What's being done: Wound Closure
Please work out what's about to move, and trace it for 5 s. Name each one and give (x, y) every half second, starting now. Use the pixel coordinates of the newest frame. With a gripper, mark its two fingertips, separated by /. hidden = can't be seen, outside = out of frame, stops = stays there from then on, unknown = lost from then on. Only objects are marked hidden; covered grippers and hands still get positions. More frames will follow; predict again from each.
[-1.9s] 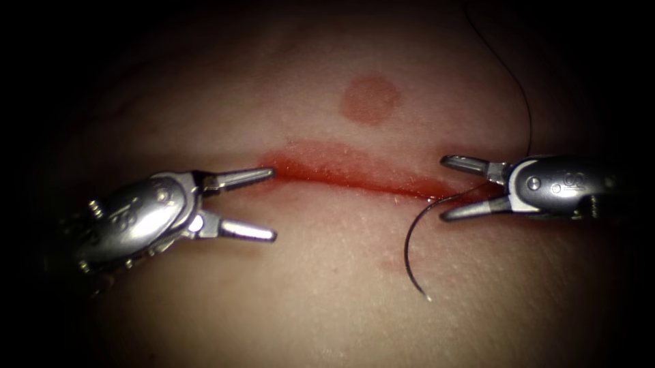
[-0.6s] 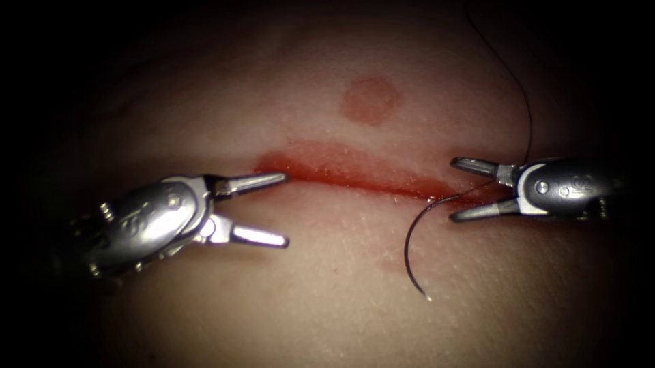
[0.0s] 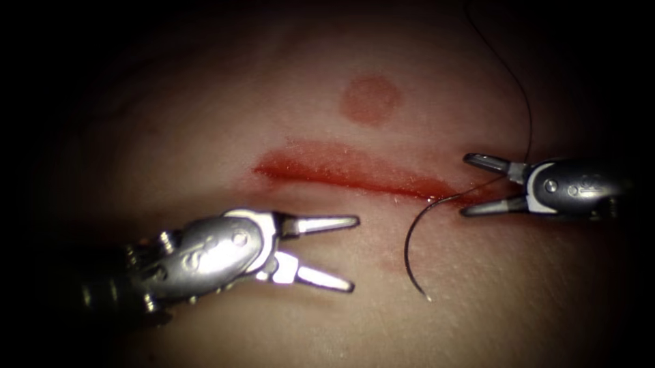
left gripper: (359, 221)/(353, 288) (410, 233)/(401, 295) (425, 244)/(407, 300) (424, 248)/(404, 298) (428, 257)/(407, 304) (436, 263)/(416, 307) (430, 265)/(410, 303) (432, 270)/(412, 305) (431, 274)/(412, 306) (431, 278)/(413, 308) (433, 280)/(416, 307)
right gripper: (464, 157)/(461, 213) (490, 164)/(487, 217) (493, 167)/(491, 220) stops

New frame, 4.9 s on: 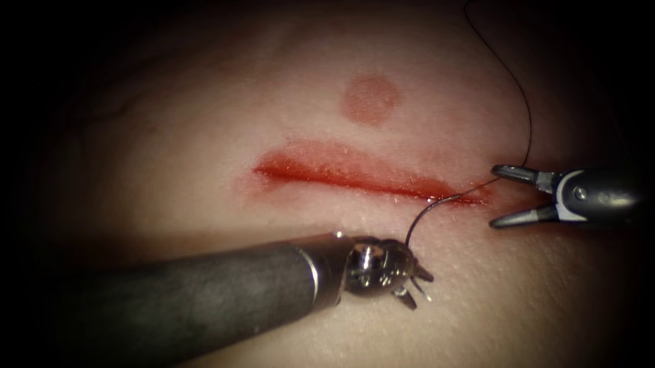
curved suture needle with thread: (418, 241) (418, 241) (414, 241) (400, 232) (388, 222) (372, 212) (350, 201) (327, 190) (311, 196) (316, 197) (318, 199)
left gripper: (433, 280)/(416, 308) (433, 278)/(416, 304) (427, 284)/(417, 300) (422, 279)/(416, 290) (418, 270)/(413, 280) (402, 261)/(397, 272) (378, 251)/(374, 263) (354, 241)/(351, 255) (330, 248)/(326, 265) stops
right gripper: (491, 170)/(489, 224) (491, 171)/(489, 224) (491, 171)/(489, 224) (490, 171)/(488, 224) (486, 170)/(483, 224) (476, 163)/(471, 215) (462, 151)/(454, 201) (448, 140)/(437, 186) (411, 141)/(402, 179) (386, 139)/(381, 175) (367, 142)/(362, 177)

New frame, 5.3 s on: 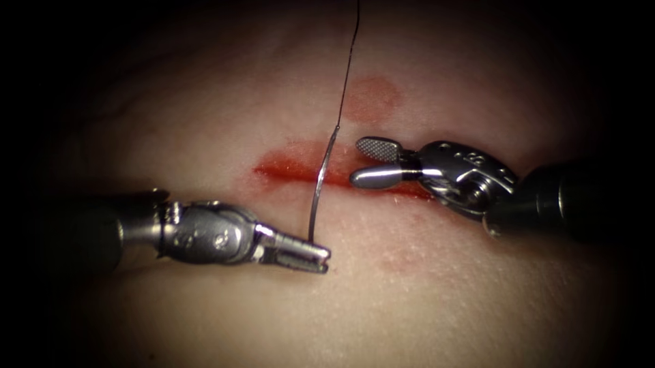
curved suture needle with thread: (318, 199) (319, 200) (319, 201) (318, 202) (319, 205) (321, 208) stops
left gripper: (331, 254)/(326, 269) (331, 255)/(327, 270) (332, 257)/(327, 271) (331, 258)/(327, 273) (331, 262)/(327, 276) (334, 265)/(330, 279) (335, 264)/(331, 279) (337, 265)/(333, 279) (337, 268)/(333, 282) (335, 272)/(331, 286) (334, 274)/(329, 288)
right gripper: (356, 144)/(350, 179) (342, 145)/(335, 178) (331, 150)/(327, 182) (329, 154)/(325, 186) (326, 156)/(323, 189) (321, 158)/(323, 191) (317, 156)/(318, 187) (308, 164)/(310, 193) (309, 168)/(312, 195) (308, 174)/(309, 187) (306, 175)/(307, 183)

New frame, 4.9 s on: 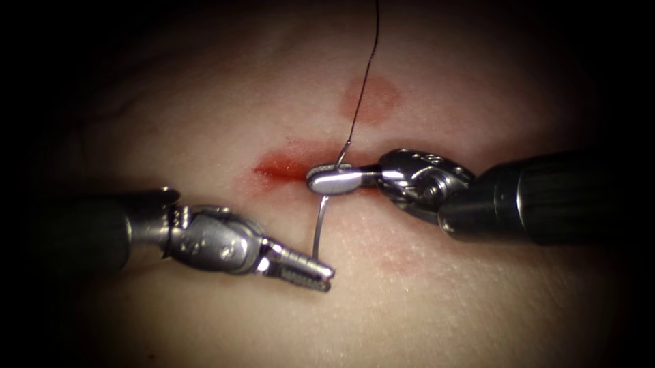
curved suture needle with thread: (322, 212) (317, 210) (319, 208) (336, 201) (346, 195) (368, 197) (381, 203) (367, 190) (345, 143) (326, 111) (323, 92)
left gripper: (334, 273)/(329, 287) (338, 276)/(333, 292) (333, 223)/(320, 288) (315, 216)/(302, 282) (296, 186)/(289, 248) (270, 176)/(267, 222) (254, 175)/(253, 212) (252, 179)/(251, 212) (255, 189)/(255, 216) (268, 192)/(268, 215) (266, 172)/(266, 194)
right gripper: (307, 176)/(308, 184) (302, 170)/(304, 177) (310, 165)/(311, 173) (326, 160)/(327, 168) (336, 155)/(337, 162) (359, 157)/(359, 164) (370, 162)/(370, 169) (357, 146)/(356, 154) (333, 94)/(332, 103) (314, 65)/(312, 74) (310, 46)/(308, 54)

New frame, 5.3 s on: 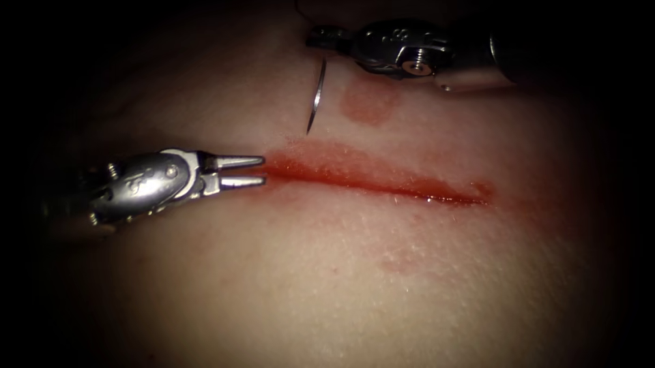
curved suture needle with thread: (320, 80) (317, 75) (313, 71) (309, 66) (307, 71) (306, 76) (308, 78) stops
left gripper: (265, 160)/(265, 181) (271, 164)/(271, 181) (277, 168)/(277, 182) (283, 172)/(283, 182) (281, 175)/(282, 184) (280, 177)/(281, 185) (277, 177)/(278, 185) (275, 177)/(276, 185) (276, 176)/(277, 184) (272, 170)/(273, 180) (274, 171)/(275, 181)
right gripper: (308, 34)/(306, 42) (303, 31)/(301, 39) (298, 28)/(296, 36) (293, 25)/(291, 33) (291, 27)/(289, 36) (290, 30)/(288, 38) (292, 32)/(290, 41) stops

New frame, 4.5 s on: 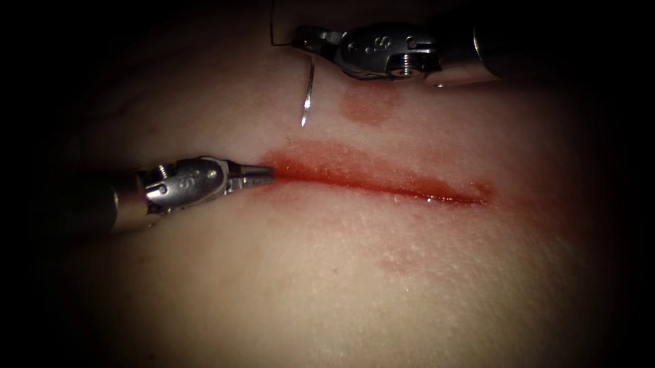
curved suture needle with thread: (310, 80) (310, 80) (310, 80) (300, 78) (292, 77) (293, 84) (292, 90) (288, 92) (288, 99) (290, 104) (294, 105)
left gripper: (272, 170)/(273, 180) (274, 171)/(275, 181) (272, 174)/(273, 182) (273, 175)/(274, 183) (273, 176)/(274, 184) (275, 175)/(276, 183) (282, 181)/(282, 188) (279, 191)/(279, 197) (275, 198)/(274, 204) (272, 202)/(271, 209) (271, 202)/(270, 209)
right gripper: (294, 34)/(292, 43) (294, 34)/(292, 43) (294, 34)/(292, 43) (285, 32)/(283, 41) (279, 31)/(277, 40) (278, 39)/(276, 48) (277, 45)/(275, 53) (272, 47)/(270, 55) (271, 53)/(269, 61) (272, 59)/(270, 68) (276, 60)/(274, 69)

